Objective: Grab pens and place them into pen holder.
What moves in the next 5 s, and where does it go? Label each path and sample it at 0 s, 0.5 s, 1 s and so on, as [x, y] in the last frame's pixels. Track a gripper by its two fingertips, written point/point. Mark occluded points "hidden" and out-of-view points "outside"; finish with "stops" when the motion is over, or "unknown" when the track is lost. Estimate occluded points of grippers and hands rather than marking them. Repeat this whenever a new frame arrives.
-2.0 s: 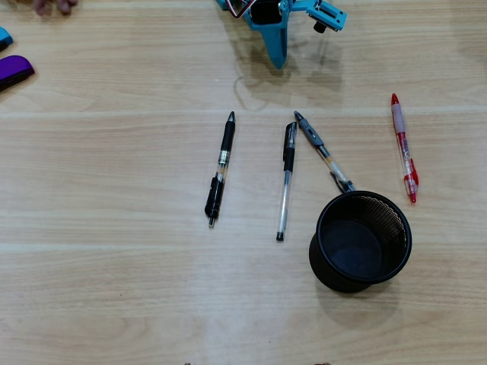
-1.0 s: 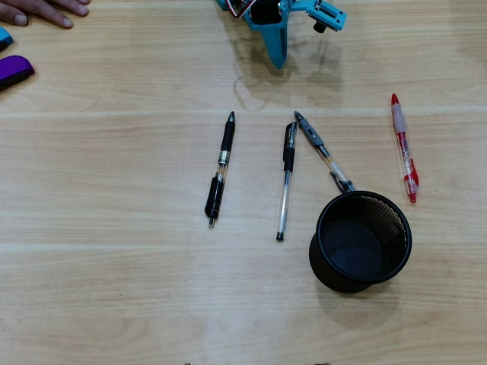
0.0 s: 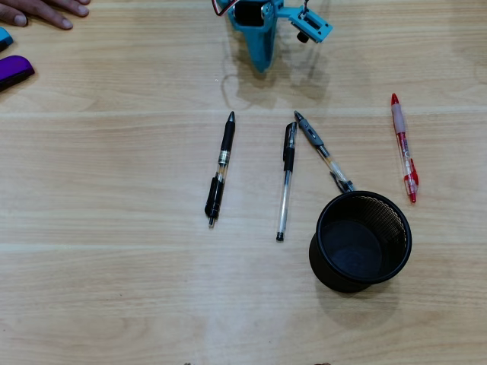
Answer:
black retractable pen: [221, 170] [221, 170] [221, 170] hidden hidden [305, 132] [385, 202] [372, 236] [367, 253] stops
gripper: [266, 68]/[264, 71] [248, 62]/[244, 64] [243, 133]/[217, 141] [225, 171]/[202, 176] [198, 176]/[192, 177] [359, 137]/[351, 138] [392, 217]/[385, 219] [410, 213]/[384, 221] [286, 126]/[265, 134] [317, 151]/[300, 162] [300, 168]/[284, 177]

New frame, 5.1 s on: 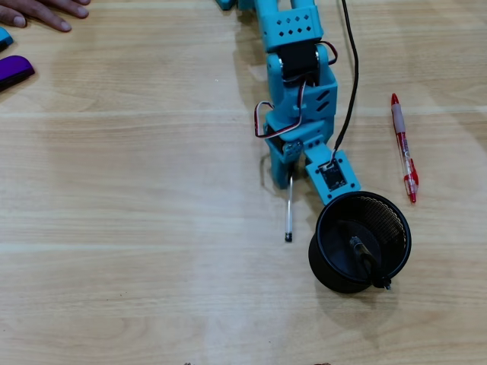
black retractable pen: [364, 255] [374, 259] [383, 264] [393, 268] [395, 268] [397, 267] stops
clear pen with black cap: [290, 182] [335, 203] [380, 224] [425, 245] [412, 258] [399, 270] [389, 281] stops
gray grip pen: hidden hidden hidden [326, 159] [326, 159] [326, 159] [324, 160] [310, 164] [306, 162] stops
black mesh pen holder: [359, 242] [370, 246] [380, 250] [390, 254] stops
gripper: [302, 173]/[288, 181] [262, 165]/[259, 166] [393, 204]/[388, 205] [421, 248]/[416, 249] [443, 240]/[424, 247] [338, 119]/[330, 131] [342, 137]/[334, 148] [343, 153]/[334, 164] [316, 164]/[306, 174] [314, 166]/[302, 176] [300, 147]/[291, 150]

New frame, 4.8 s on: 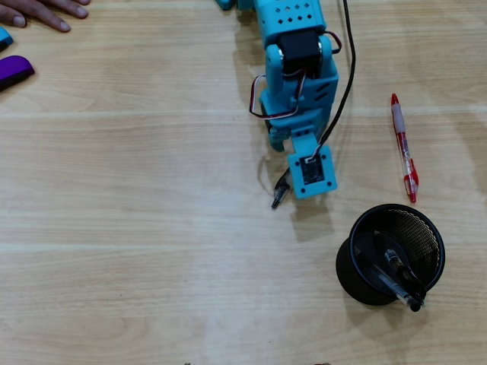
gray grip pen: [305, 162] [305, 162] [298, 158] [307, 155] [340, 192] [372, 229] [405, 266] stops
red pen: [404, 148] [404, 148] [404, 148] [404, 148] [404, 148] [404, 148] [404, 148] [404, 148] [388, 147] [367, 144] [372, 140]
gripper: [298, 149]/[289, 152] [305, 150]/[282, 159] [309, 153]/[286, 157] [312, 163]/[308, 164] [428, 188]/[421, 190] [451, 255]/[445, 257] [444, 256]/[428, 263] [435, 86]/[420, 95] [448, 130]/[423, 145] [425, 131]/[402, 143] [376, 140]/[352, 149]

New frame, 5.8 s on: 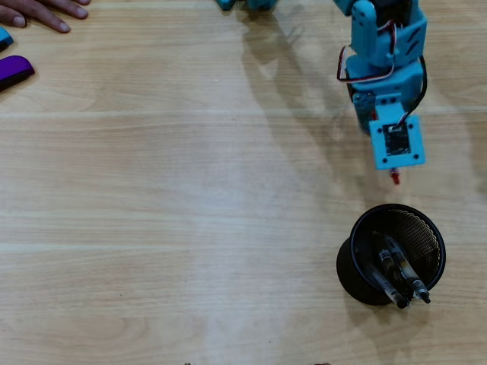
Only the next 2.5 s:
red pen: [380, 132] [385, 178] [391, 224] [390, 247] [386, 255] [381, 263]
gripper: [386, 136]/[381, 138] [475, 195]/[468, 198] [409, 253]/[404, 255] [427, 251]/[409, 258] [323, 92]/[320, 98] [271, 53]/[269, 57]

